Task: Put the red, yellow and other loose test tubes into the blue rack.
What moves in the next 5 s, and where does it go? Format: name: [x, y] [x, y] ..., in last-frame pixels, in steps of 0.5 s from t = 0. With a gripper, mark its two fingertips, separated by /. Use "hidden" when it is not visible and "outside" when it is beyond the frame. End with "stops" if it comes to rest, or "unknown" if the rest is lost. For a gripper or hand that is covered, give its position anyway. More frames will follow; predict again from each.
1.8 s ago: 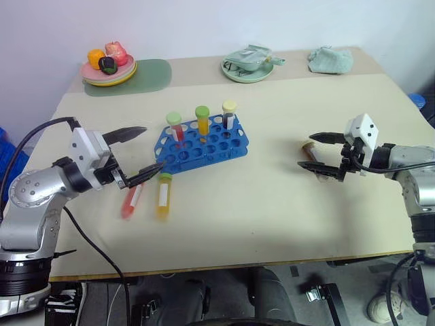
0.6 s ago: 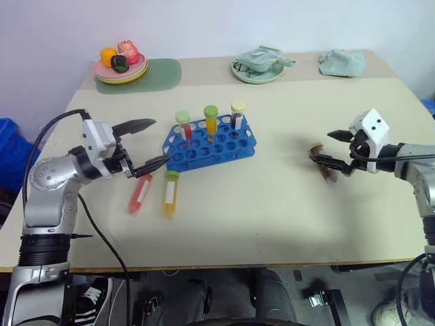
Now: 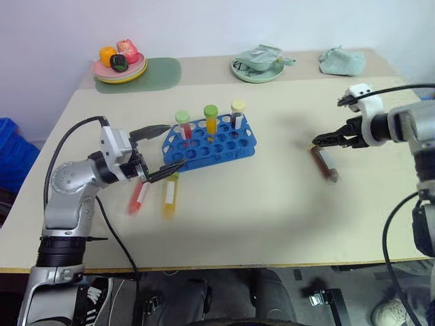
brown test tube with cream cap: [324, 162] [323, 162] [323, 162] [322, 160] [281, 126] [249, 111] [233, 121] [227, 124] [226, 124] [226, 126] [229, 135]
yellow test tube with green cap: [171, 194] [169, 194] [169, 194] [167, 195] [165, 196] [163, 197] [160, 198] [158, 199] stops
red test tube with pale green cap: [140, 192] [137, 193] [137, 193] [135, 194] [134, 195] [132, 196] [128, 198] [126, 200] stops
left gripper: [171, 126]/[187, 162] [177, 133]/[192, 168] [177, 134]/[194, 168] [175, 134]/[192, 168] [169, 130]/[186, 165] [160, 129]/[178, 163] [154, 130]/[171, 164] [155, 129]/[172, 164] [156, 126]/[173, 161] stops
right gripper: [317, 139]/[312, 142] [326, 149]/[313, 157] [326, 149]/[306, 158] [322, 147]/[310, 153] [285, 113]/[269, 122] [255, 97]/[237, 108] [238, 108]/[223, 116] [232, 111]/[216, 119] [231, 111]/[216, 118] [230, 113]/[216, 120] [234, 109]/[209, 127]

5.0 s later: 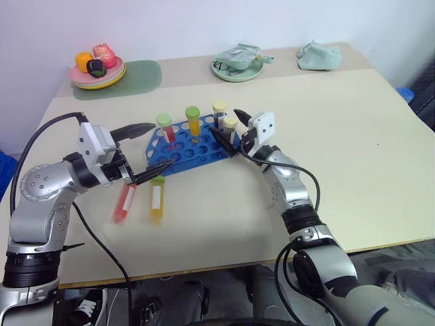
brown test tube with cream cap: [229, 135] [232, 134] [236, 133] [240, 133] stops
yellow test tube with green cap: [157, 200] [159, 199] [162, 197] [164, 196] [164, 195] [164, 195] [161, 194] [157, 191] [143, 179] [149, 121] [198, 114]
red test tube with pale green cap: [126, 200] [127, 199] [130, 197] [133, 195] stops
left gripper: [156, 125]/[175, 160] [151, 139]/[169, 172] [140, 160]/[165, 173] [137, 173]/[167, 173] [141, 180]/[169, 179] [149, 183]/[176, 182] [152, 184]/[175, 182] [149, 185]/[167, 184] [137, 175]/[151, 174] [143, 113]/[158, 118] [193, 105]/[208, 113]
right gripper: [234, 109]/[209, 127] [277, 107]/[261, 135] [270, 122]/[268, 161] [259, 131]/[263, 175] [255, 132]/[259, 175] [252, 130]/[254, 173] [252, 128]/[253, 171] [254, 126]/[253, 168] [255, 124]/[254, 166] [260, 127]/[257, 167] [264, 115]/[254, 152]

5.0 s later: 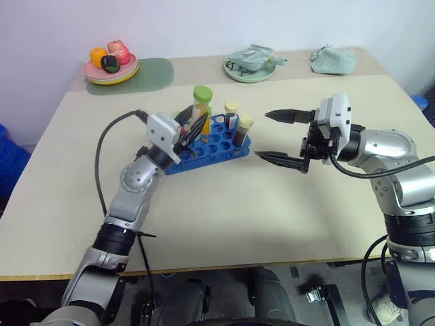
yellow test tube with green cap: [198, 114] [206, 120] [213, 125] [216, 128] [214, 128] [212, 130] [214, 129] [212, 138] [211, 141] stops
left gripper: [193, 105]/[208, 113] [201, 112]/[215, 119] [209, 118]/[222, 125] [211, 122]/[225, 128] [209, 123]/[222, 128] [206, 125]/[220, 129] [209, 124]/[222, 129] [200, 124]/[223, 139] [175, 114]/[204, 138] [132, 127]/[162, 145] [97, 170]/[130, 177]
right gripper: [264, 115]/[254, 152] [272, 115]/[261, 152] [279, 116]/[267, 152] [284, 115]/[271, 151] [285, 114]/[272, 151] [285, 114]/[272, 151] [285, 114]/[273, 150] [286, 111]/[273, 147] [283, 110]/[270, 146] [279, 112]/[267, 148] [274, 112]/[263, 148]

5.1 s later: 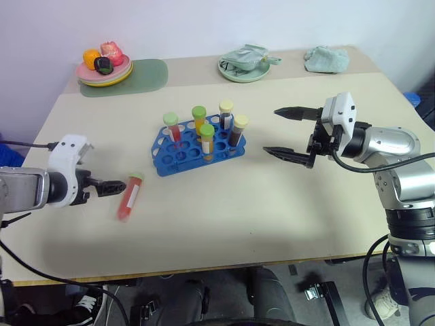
red test tube with pale green cap: [130, 196] [130, 196] [132, 196] [136, 195] [112, 141] [162, 122] [179, 131] [185, 139] [184, 140] [182, 145] [182, 151]
left gripper: [92, 181]/[126, 185] [117, 181]/[147, 186] [125, 181]/[154, 189] [129, 192]/[143, 196] [105, 143]/[121, 144] [156, 117]/[172, 123] [173, 127]/[187, 134] [179, 136]/[193, 142] [175, 137]/[192, 142] [173, 141]/[191, 146] [166, 140]/[190, 157]
right gripper: [273, 112]/[262, 148] [277, 143]/[277, 182] [273, 151]/[275, 190] [275, 149]/[274, 185] [275, 147]/[274, 183] [274, 142]/[272, 179] [278, 141]/[275, 177] [279, 141]/[275, 176] [280, 140]/[275, 175] [281, 138]/[276, 174] [283, 139]/[279, 174]

